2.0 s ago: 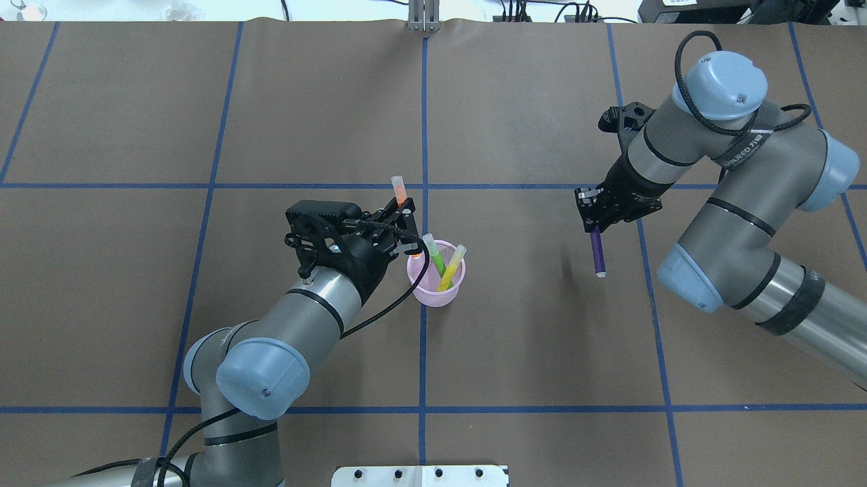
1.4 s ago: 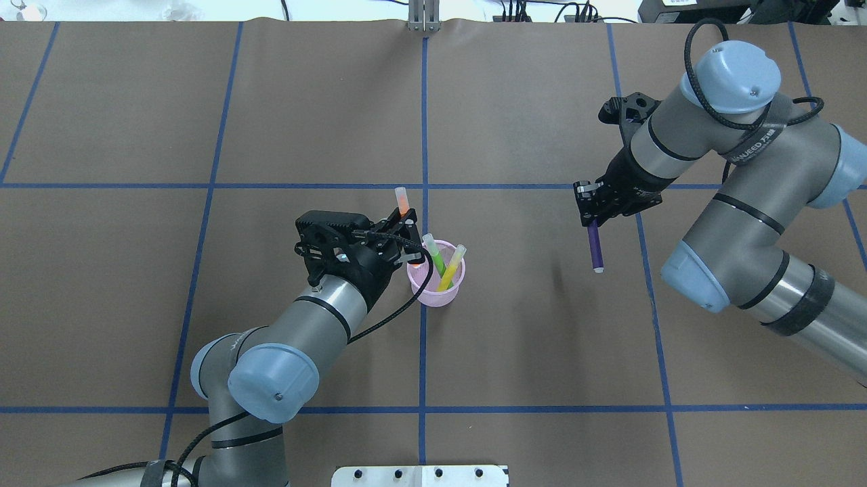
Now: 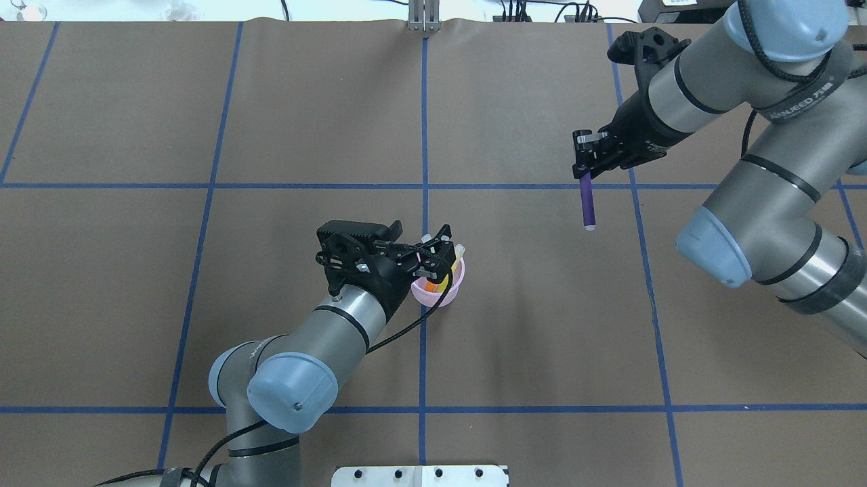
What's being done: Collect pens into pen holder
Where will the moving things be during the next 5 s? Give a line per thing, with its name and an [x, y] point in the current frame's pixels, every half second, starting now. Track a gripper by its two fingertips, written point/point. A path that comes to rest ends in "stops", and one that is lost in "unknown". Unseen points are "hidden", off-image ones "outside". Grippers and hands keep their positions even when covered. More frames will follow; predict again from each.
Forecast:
purple highlighter pen: [585, 181] [568, 138] [550, 98] [505, 127] [461, 165] [433, 200] [422, 228] [424, 237] [423, 250] [420, 264] [420, 264]
robot's left gripper: [407, 223]/[446, 227] [384, 179]/[438, 187] [268, 129]/[318, 138] [181, 111]/[236, 120] [172, 114]/[227, 122] [163, 110]/[218, 119] [158, 108]/[212, 117] [158, 108]/[212, 117] [158, 108]/[211, 117] [153, 103]/[207, 112] [116, 85]/[172, 96]
robot's right gripper: [574, 175]/[584, 175] [560, 115]/[570, 115] [538, 86]/[549, 86] [497, 113]/[508, 112] [449, 156]/[460, 154] [422, 189]/[432, 186] [411, 221]/[421, 218] [416, 230]/[425, 227] [411, 235]/[423, 231] [385, 239]/[437, 223] [444, 208]/[502, 194]

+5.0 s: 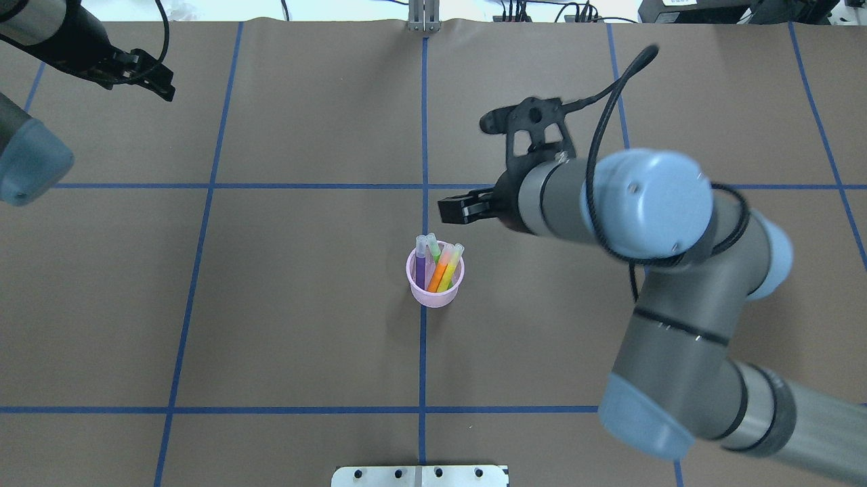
robot's left gripper: [110, 83]/[166, 95] outside/[27, 83] outside outside outside outside outside outside outside stops
robot's right gripper: [454, 204]/[512, 190] [649, 142]/[706, 142] [825, 136]/outside outside outside outside outside outside outside outside outside

